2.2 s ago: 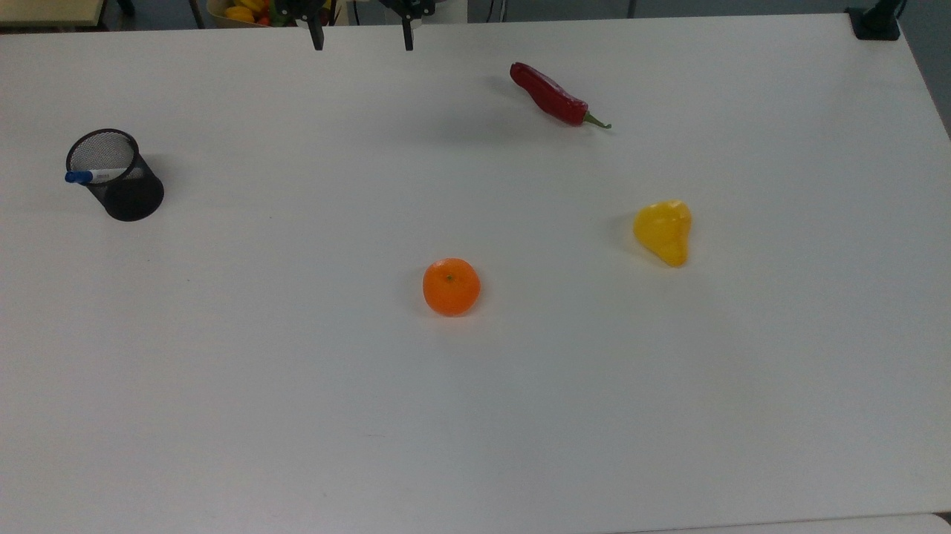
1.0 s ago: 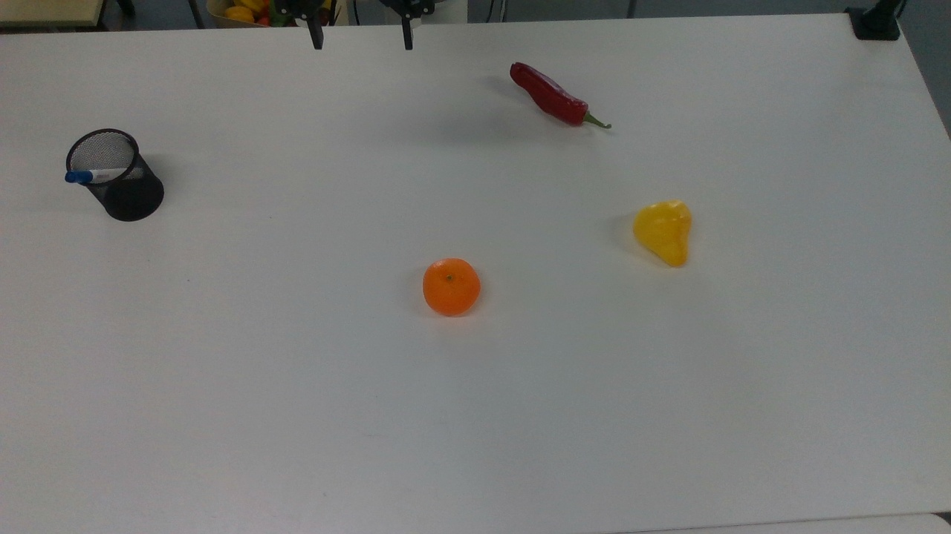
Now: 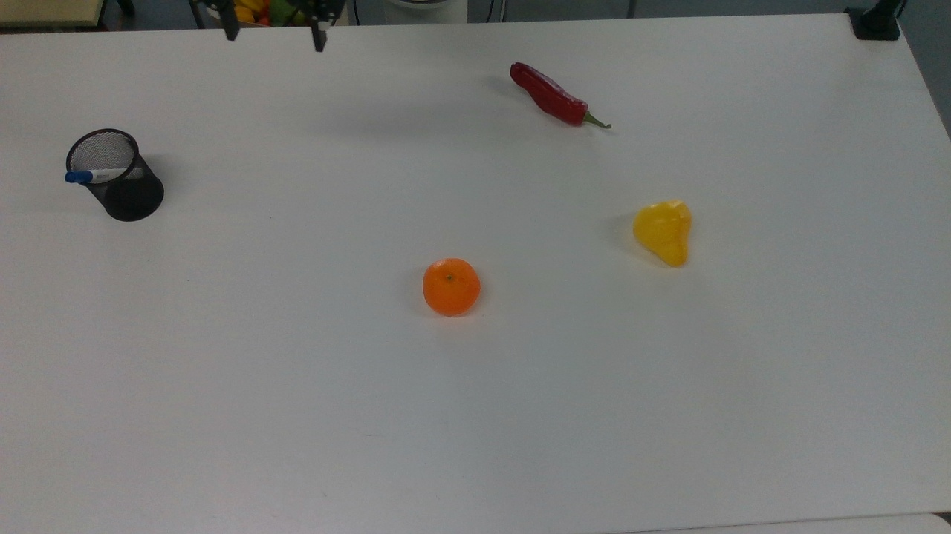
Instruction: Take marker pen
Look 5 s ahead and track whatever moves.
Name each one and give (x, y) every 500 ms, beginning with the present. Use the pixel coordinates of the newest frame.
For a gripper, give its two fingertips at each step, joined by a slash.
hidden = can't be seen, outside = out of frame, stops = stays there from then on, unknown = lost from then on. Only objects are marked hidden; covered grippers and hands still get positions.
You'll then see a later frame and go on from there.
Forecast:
blue and white marker pen: (105, 175) (105, 175) (105, 175) (105, 175) (105, 175) (103, 176) (100, 176) (80, 160) (49, 117) (69, 67) (218, 47)
gripper: (237, 38)/(317, 48) (108, 40)/(186, 60) (39, 83)/(112, 110) (48, 139)/(110, 164) (57, 169)/(107, 190) (58, 179)/(99, 196) (72, 186)/(84, 191) (50, 171)/(63, 176) outside/(10, 121) (37, 63)/(52, 68) (191, 54)/(207, 55)

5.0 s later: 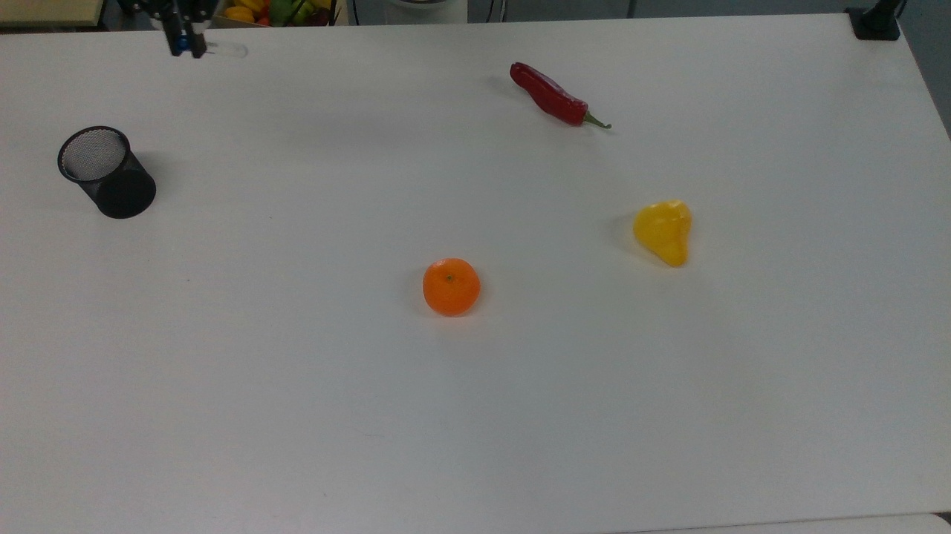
blue and white marker pen: (208, 47) (317, 73) (391, 119) (407, 164) (423, 197) (445, 212) (461, 217) (475, 219) (479, 220) (488, 221) (470, 220)
gripper: (181, 54)/(196, 56) (320, 84)/(334, 84) (384, 153)/(397, 152) (397, 204)/(409, 203) (418, 242)/(430, 241) (426, 254)/(449, 251) (404, 250)/(465, 244) (378, 167)/(449, 159) (347, 59)/(424, 59) outside outside

